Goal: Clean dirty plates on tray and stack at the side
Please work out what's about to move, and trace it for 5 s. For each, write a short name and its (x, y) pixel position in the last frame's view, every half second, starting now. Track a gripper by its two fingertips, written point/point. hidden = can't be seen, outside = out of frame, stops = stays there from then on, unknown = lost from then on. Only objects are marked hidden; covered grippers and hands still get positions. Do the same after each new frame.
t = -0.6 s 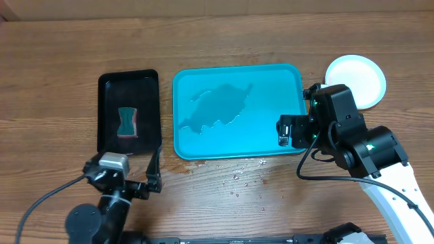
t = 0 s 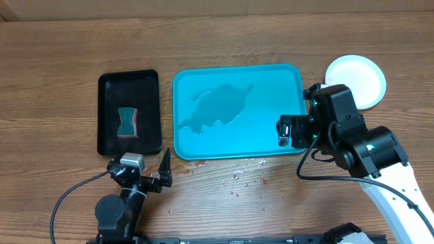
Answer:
robot's right gripper: (277, 126)/(312, 126) (277, 126)/(312, 126) (277, 126)/(312, 126) (283, 112)/(318, 107) (287, 145)/(319, 138) (290, 146)/(322, 139) stops

